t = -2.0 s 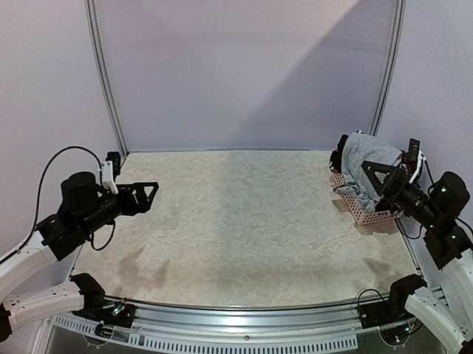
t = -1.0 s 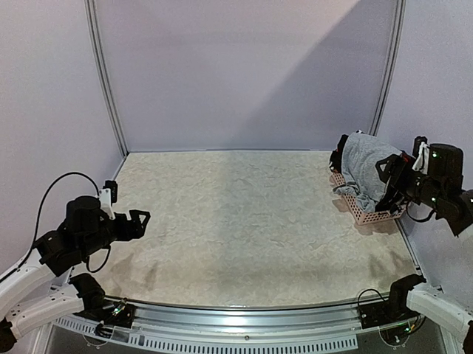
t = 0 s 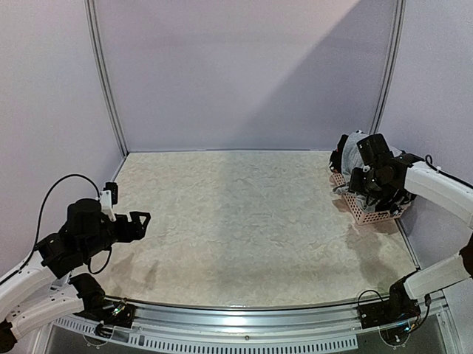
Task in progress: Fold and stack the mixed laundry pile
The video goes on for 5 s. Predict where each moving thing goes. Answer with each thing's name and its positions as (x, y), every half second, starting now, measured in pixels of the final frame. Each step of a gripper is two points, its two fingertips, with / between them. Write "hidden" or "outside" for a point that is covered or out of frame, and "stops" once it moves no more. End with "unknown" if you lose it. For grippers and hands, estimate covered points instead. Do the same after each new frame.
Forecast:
grey tank top: (365, 167) (365, 167) (350, 154) (293, 140) (244, 149) (245, 170) (249, 184) (251, 187) (253, 189) (243, 170) (229, 159)
robot's left gripper: (128, 218)/(150, 217) (127, 218)/(149, 216) (126, 218)/(149, 216) (126, 217)/(149, 215) (127, 215)/(149, 214) (143, 207)/(160, 210) (176, 192)/(190, 204) (208, 193)/(224, 211) (224, 179)/(234, 189) (194, 155)/(194, 155) (146, 151)/(146, 151)
robot's right gripper: (351, 185)/(366, 189) (357, 200)/(363, 202) (361, 187)/(361, 187) (316, 56)/(317, 56) (255, 61)/(255, 61) (236, 63)/(236, 63) (236, 113)/(236, 113) (244, 121)/(244, 121) (249, 117)/(249, 117) (279, 113)/(279, 113) (264, 81)/(265, 81)

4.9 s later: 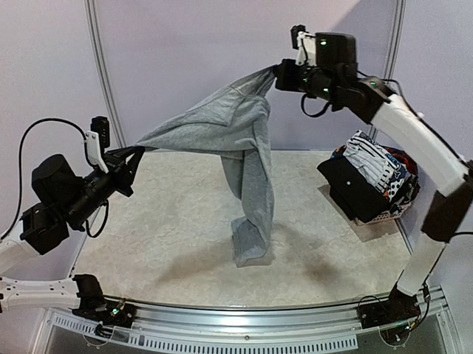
grey tank top: (231, 149) (222, 170) (220, 103) (216, 106) (212, 128) (213, 162) (217, 201) (218, 232) (213, 234) stops
robot's left gripper: (145, 148)/(145, 148) (167, 151)/(167, 151) (150, 32)/(150, 32) outside (145, 1)/(145, 1) (191, 13)/(191, 13) (137, 69)/(143, 71) (109, 151)/(141, 150) (130, 179)/(155, 179) (168, 206)/(188, 211) (171, 210)/(189, 215)
robot's right gripper: (274, 71)/(274, 71) (240, 117)/(241, 117) (256, 28)/(256, 28) outside outside (240, 25)/(240, 25) (191, 14)/(191, 14) (171, 195)/(196, 169) (252, 199)/(277, 191) (283, 220)/(302, 220) (277, 232)/(289, 232)

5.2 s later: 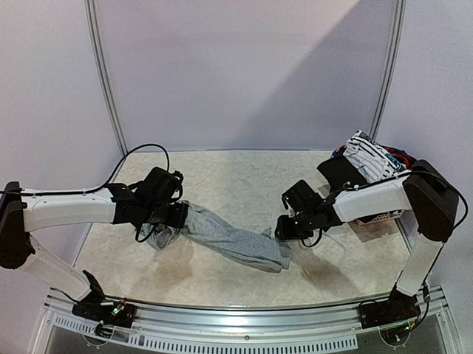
grey tank top: (213, 234) (213, 234) (233, 224) (245, 220) (235, 226) (235, 226) (239, 222) (229, 216) (224, 213) (231, 214) (235, 212)
robot's left gripper: (168, 210)/(187, 215) (161, 208)/(180, 213) (157, 215)/(169, 217) (147, 214)/(147, 214) (126, 216)/(145, 213) (136, 223)/(150, 221) (150, 213)/(150, 213) (112, 157)/(112, 157) (100, 159)/(100, 159) (135, 149)/(135, 149) (126, 179)/(151, 174)
robot's right gripper: (276, 234)/(287, 234) (278, 235)/(279, 235) (291, 187)/(291, 187) (308, 170)/(309, 170) (316, 203)/(316, 203) (314, 201)/(314, 201) (314, 201)/(314, 201) (328, 151)/(329, 151) (337, 168)/(338, 168) (328, 159)/(328, 159) (315, 171)/(315, 171)

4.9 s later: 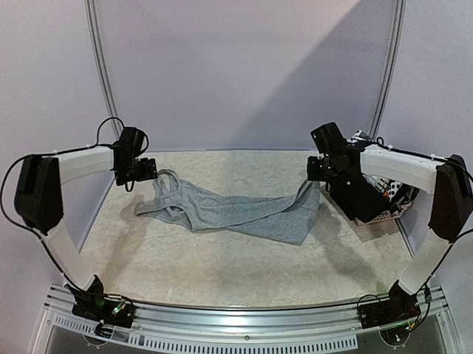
grey tank top: (235, 212) (235, 212) (235, 212) (236, 211) (239, 203) (231, 180) (231, 175) (214, 188) (209, 191) stops
robot's left gripper: (128, 179)/(153, 174) (122, 221)/(138, 215) (132, 215)/(142, 209) (140, 207)/(140, 206) (105, 158)/(106, 158) (33, 116)/(34, 116) (75, 104)/(75, 104) (106, 190)/(129, 177) (122, 208)/(141, 200) (117, 209)/(135, 201) (114, 211)/(133, 202)
robot's right gripper: (316, 172)/(316, 172) (311, 167)/(312, 167) (312, 172)/(312, 172) (313, 179)/(314, 179) (327, 156)/(327, 156) (374, 124)/(374, 124) (361, 67)/(361, 67) (300, 160)/(322, 162) (278, 175)/(297, 178) (260, 215)/(275, 215) (263, 220)/(273, 220)

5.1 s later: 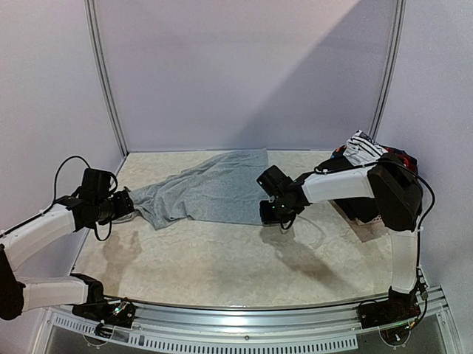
grey tank top: (209, 190) (215, 197) (225, 208) (233, 215) (233, 215) (233, 215) (233, 215) (231, 213) (226, 211) stops
robot's left gripper: (114, 211)/(132, 203) (114, 211)/(131, 203) (123, 201)/(140, 195) (124, 210)/(143, 206) (122, 208)/(137, 203) (127, 195)/(138, 191) (131, 192)/(141, 188) (137, 194)/(137, 194) (127, 165)/(127, 164) (106, 185)/(129, 173) (122, 225)/(140, 216)
robot's right gripper: (264, 220)/(272, 219) (279, 222)/(279, 222) (326, 235)/(326, 235) (324, 242)/(340, 241) (307, 222)/(324, 222) (284, 217)/(299, 216) (285, 228)/(300, 226) (286, 228)/(300, 227) (286, 230)/(299, 229) (288, 227)/(304, 225) (307, 239)/(326, 241)

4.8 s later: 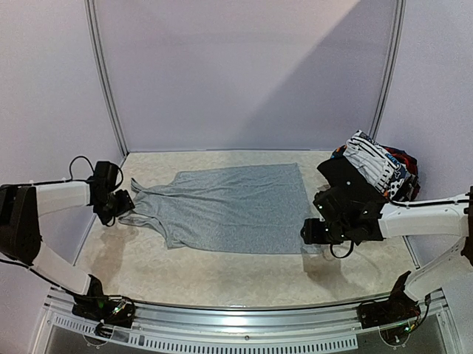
robot's left gripper: (112, 216)/(130, 206) (142, 229)/(157, 224) (161, 248)/(172, 246) (167, 245)/(175, 244) (170, 243)/(177, 243) (168, 239)/(176, 238) (175, 242)/(175, 242) (175, 246)/(175, 246) (177, 228)/(177, 228) (175, 220)/(175, 220) (175, 215)/(175, 215)
robot's right gripper: (301, 233)/(318, 233) (315, 242)/(333, 245) (315, 244)/(331, 247) (314, 248)/(327, 251) (312, 248)/(318, 249) (319, 250)/(319, 250) (324, 251)/(325, 251) (334, 244)/(334, 244) (333, 216)/(333, 216) (328, 207)/(328, 207) (322, 205)/(323, 205)

